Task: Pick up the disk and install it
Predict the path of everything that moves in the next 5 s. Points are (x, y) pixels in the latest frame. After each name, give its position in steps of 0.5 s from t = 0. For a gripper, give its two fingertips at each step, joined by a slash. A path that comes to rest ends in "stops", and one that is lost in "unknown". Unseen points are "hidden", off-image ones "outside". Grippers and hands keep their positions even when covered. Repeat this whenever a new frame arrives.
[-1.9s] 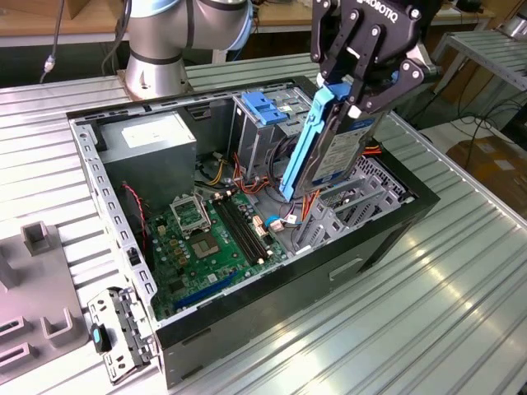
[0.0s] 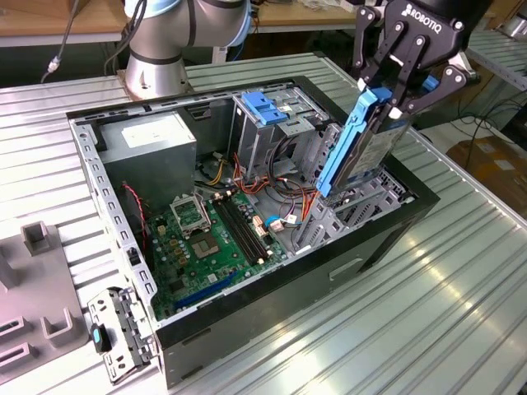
hard disk in blue caddy: (375, 138) (376, 141) (377, 143) (377, 145) (378, 148) (377, 149) (378, 149) (377, 150) (375, 154) (373, 157) (371, 160)
gripper: (364, 114)/(380, 129) (366, 117)/(382, 131) (366, 120)/(382, 134) (366, 122)/(382, 136) (366, 125)/(381, 139) (366, 126)/(381, 140) (366, 125)/(382, 139) (365, 127)/(380, 141) (363, 130)/(379, 145) (363, 133)/(378, 147) (361, 136)/(376, 151)

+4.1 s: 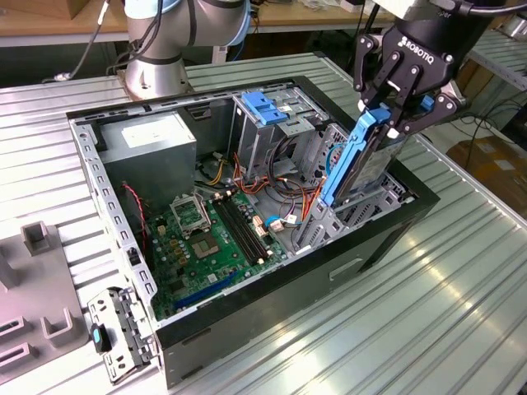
hard disk in blue caddy: (375, 155) (373, 158) (371, 161) (366, 168) (362, 176) (359, 182) (356, 186) (348, 199) (339, 211) stops
gripper: (363, 131)/(379, 145) (363, 133)/(378, 147) (361, 137)/(375, 152) (356, 146)/(371, 160) (353, 153)/(367, 167) (350, 161)/(363, 175) (347, 167)/(361, 181) (345, 173)/(358, 187) (350, 182)/(352, 184) stops

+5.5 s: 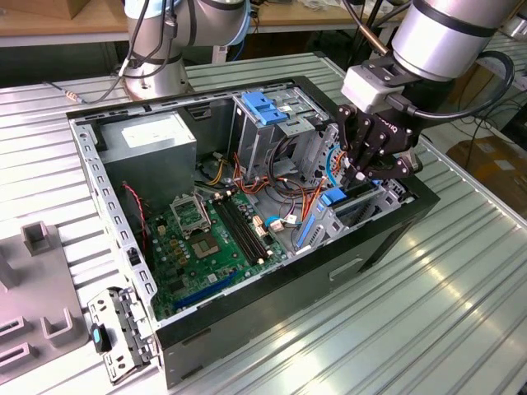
gripper: (351, 182)/(352, 183) (354, 182)/(355, 182) (356, 181)/(356, 182) (357, 181)/(357, 181) (359, 178)/(359, 179) (363, 177)/(363, 177) (368, 175)/(368, 175) stops

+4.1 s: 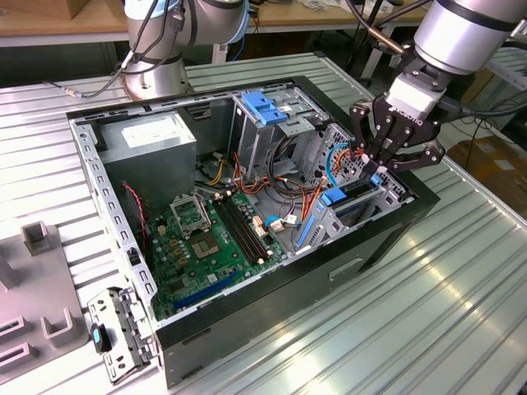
gripper: (368, 175)/(368, 176) (368, 175)/(368, 176) (368, 175)/(368, 176) (368, 175)/(369, 176) (369, 174)/(369, 175) (369, 173)/(369, 173) (369, 173)/(370, 173) (370, 173)/(371, 173) (375, 171)/(376, 171) (382, 168)/(382, 168) (387, 166)/(387, 166)

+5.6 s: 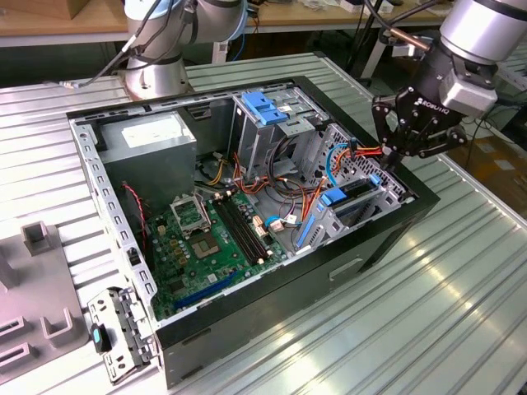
gripper: (386, 163)/(390, 164) (379, 155)/(388, 159) (376, 151)/(385, 154) (382, 147)/(391, 150) (383, 143)/(392, 146) (382, 144)/(392, 147) (382, 144)/(391, 147) (381, 145)/(391, 147) (380, 146)/(389, 148) stops

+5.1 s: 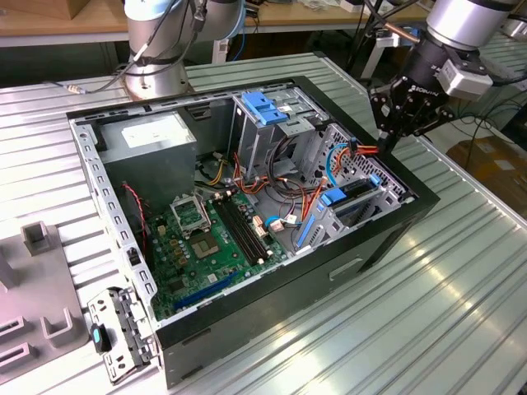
gripper: (382, 146)/(386, 147) (382, 146)/(386, 147) (379, 147)/(383, 148) (379, 147)/(383, 148) (379, 147)/(383, 148) (379, 147)/(383, 149) (379, 148)/(383, 149) (378, 148)/(382, 150) (373, 150)/(377, 152) stops

